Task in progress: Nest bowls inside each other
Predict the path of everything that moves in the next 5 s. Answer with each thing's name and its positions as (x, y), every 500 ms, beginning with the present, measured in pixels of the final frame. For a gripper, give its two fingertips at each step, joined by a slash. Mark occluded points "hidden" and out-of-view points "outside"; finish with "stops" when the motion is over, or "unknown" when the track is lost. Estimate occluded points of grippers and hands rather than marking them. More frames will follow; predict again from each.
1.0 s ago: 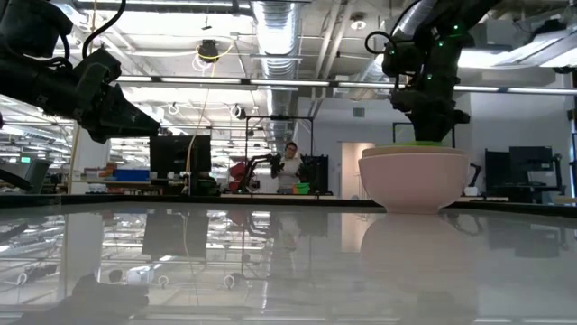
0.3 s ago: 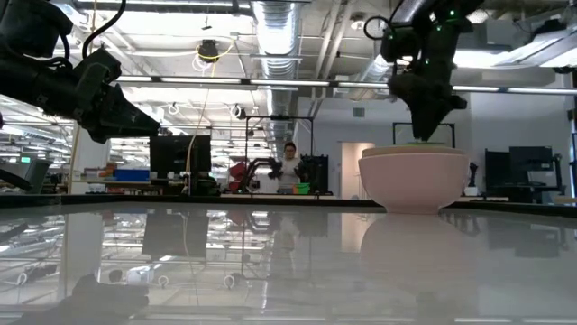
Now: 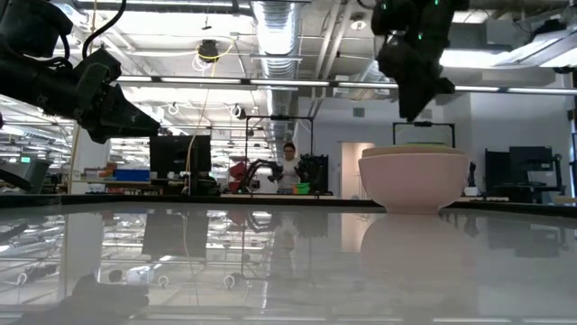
right gripper: (410, 122)/(402, 116) (371, 71)/(370, 61) (354, 86)/(407, 98) (426, 88)/(469, 128) (446, 89)/(479, 125) (445, 103)/(481, 135) (451, 128)/(487, 147) (453, 133)/(488, 149) stops

